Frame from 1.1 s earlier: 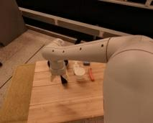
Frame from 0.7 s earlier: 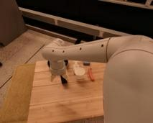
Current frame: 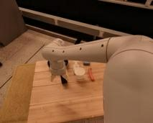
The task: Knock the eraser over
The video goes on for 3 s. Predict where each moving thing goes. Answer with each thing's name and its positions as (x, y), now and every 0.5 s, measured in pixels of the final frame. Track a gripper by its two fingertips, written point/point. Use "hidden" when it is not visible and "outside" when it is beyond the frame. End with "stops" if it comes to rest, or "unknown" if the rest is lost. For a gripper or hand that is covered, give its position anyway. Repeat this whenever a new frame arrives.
robot's right gripper: (54, 81)/(68, 80) (54, 81)/(68, 80) (52, 82)/(67, 80) (48, 88)/(62, 85) (49, 90)/(62, 85) (53, 79)/(64, 74) (52, 75)/(63, 69)

